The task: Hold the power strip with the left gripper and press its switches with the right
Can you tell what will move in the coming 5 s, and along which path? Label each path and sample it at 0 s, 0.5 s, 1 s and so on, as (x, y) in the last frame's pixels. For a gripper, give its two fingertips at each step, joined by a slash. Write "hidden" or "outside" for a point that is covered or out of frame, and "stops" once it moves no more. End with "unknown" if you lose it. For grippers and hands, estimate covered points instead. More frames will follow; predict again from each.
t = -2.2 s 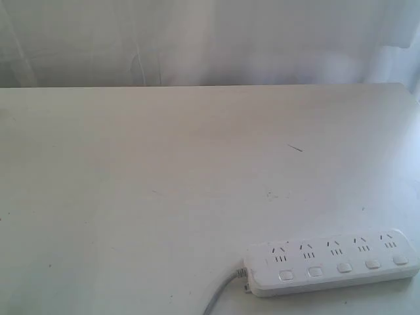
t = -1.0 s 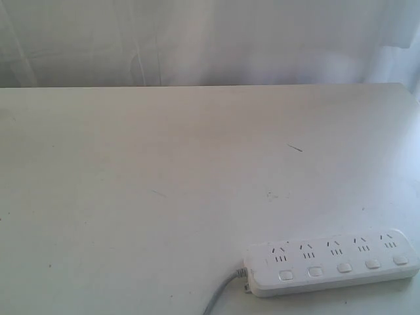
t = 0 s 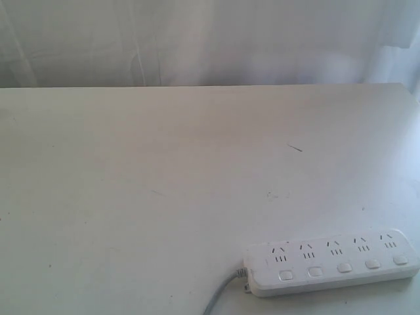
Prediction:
robot's left gripper: outside outside outside outside outside (279, 208)/(279, 213) (329, 202)/(333, 225) (333, 199)/(352, 279) (334, 191)/(354, 265) (332, 193)/(351, 264) (318, 200)/(335, 267)

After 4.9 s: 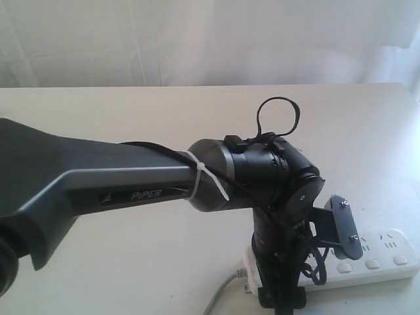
white power strip: (332, 262) (339, 270) (325, 291) (304, 287) (250, 255) (216, 260) (194, 272) (192, 274) (199, 271) (198, 273) (193, 279)
robot's left gripper: (318, 199)/(336, 266) (325, 207)/(345, 273) (299, 226)/(311, 286) (275, 220)/(279, 279) (230, 176)/(238, 230) (191, 190)/(198, 246) (176, 202)/(184, 261) (175, 204)/(181, 264) (177, 205)/(187, 263) (177, 206)/(188, 265) (170, 215)/(179, 274)

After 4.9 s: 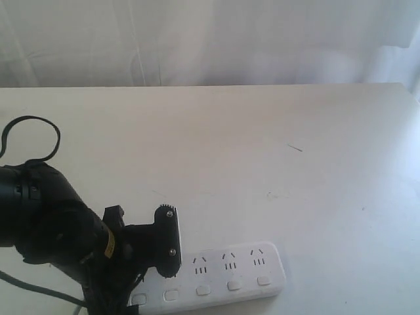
white power strip: (193, 279) (196, 280) (195, 284) (185, 279) (181, 277) (184, 281) (188, 286) (190, 285) stops
robot's left gripper: (170, 215)/(180, 274) (173, 212)/(181, 272) (176, 217)/(179, 276) (161, 206)/(164, 261) (161, 206)/(164, 261) (164, 213)/(168, 268) (166, 222)/(166, 276) (171, 215)/(171, 268) stops
robot's right gripper: outside outside (200, 65)/(200, 65) (208, 219)/(208, 219) (247, 227)/(247, 227) (205, 240)/(206, 240) (187, 293)/(187, 293) (200, 304)/(200, 304) (192, 287)/(192, 287) (190, 292)/(190, 292) (190, 294)/(190, 294)

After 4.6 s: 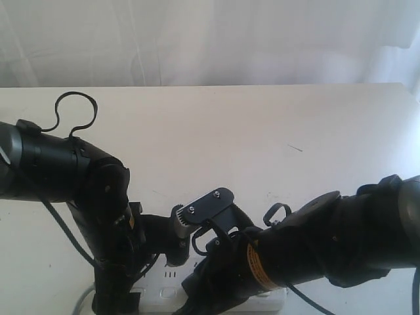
robot's left gripper: (171, 216)/(170, 269) (171, 215)/(171, 269) (171, 216)/(170, 269) (171, 216)/(170, 269) (170, 217)/(169, 271) (170, 217)/(169, 271) (170, 217)/(169, 271) (170, 217)/(168, 270) (169, 215)/(167, 269) (163, 214)/(161, 268) (164, 214)/(162, 268)
robot's right gripper: (188, 292)/(188, 292) (192, 296)/(192, 296) (195, 295)/(195, 295) (215, 262)/(215, 262) (223, 289)/(223, 289) (219, 286)/(219, 286) (218, 286)/(218, 286) (226, 297)/(226, 297) (232, 286)/(232, 286) (260, 252)/(260, 252) (259, 277)/(259, 277)

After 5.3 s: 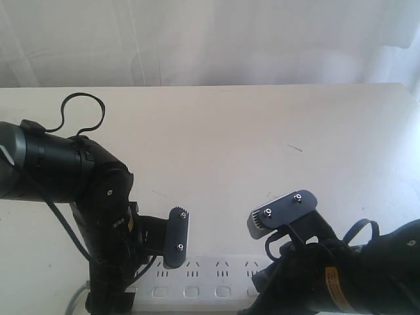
robot's right gripper: (253, 282)/(253, 282) (252, 283)/(252, 283) (252, 285)/(252, 285) (250, 287)/(250, 287) (247, 291)/(247, 291) (245, 287)/(245, 287) (252, 294)/(252, 294) (242, 291)/(242, 291) (250, 285)/(250, 285) (248, 299)/(248, 299) (238, 290)/(238, 290)

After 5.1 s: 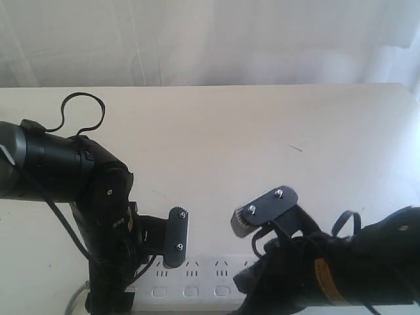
white power strip: (184, 283) (184, 283) (185, 279) (188, 272) stops
robot's left gripper: (164, 214)/(162, 268) (164, 214)/(163, 267) (164, 178)/(167, 244) (128, 31)/(158, 114) outside stops
robot's right gripper: (234, 278)/(235, 277) (310, 128)/(310, 128) (334, 113)/(334, 113) (391, 88)/(391, 88) outside outside outside outside outside outside outside

